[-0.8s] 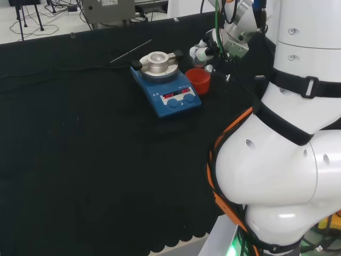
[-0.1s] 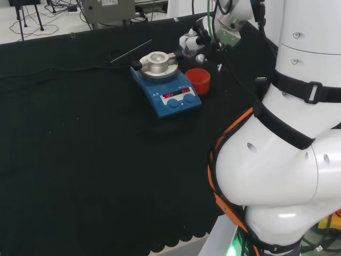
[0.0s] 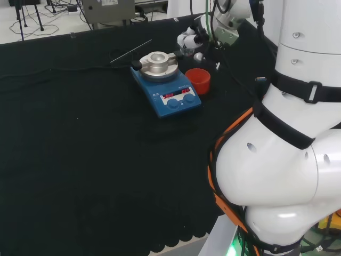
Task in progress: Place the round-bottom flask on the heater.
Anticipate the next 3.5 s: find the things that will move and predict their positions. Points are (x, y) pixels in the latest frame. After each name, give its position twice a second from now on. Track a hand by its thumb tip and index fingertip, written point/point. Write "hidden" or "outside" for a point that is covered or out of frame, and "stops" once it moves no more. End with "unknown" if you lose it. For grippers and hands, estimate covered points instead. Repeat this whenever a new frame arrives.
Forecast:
clear glass round-bottom flask: (186, 46) (173, 44) (162, 43) (158, 48) (157, 50) stops
five-fingered robot hand: (186, 41)/(180, 41) (174, 38)/(167, 39) (163, 38)/(156, 39) (159, 42)/(153, 43) (159, 44)/(153, 45) (159, 45)/(153, 46) (161, 46)/(156, 46) (163, 46)/(159, 45)

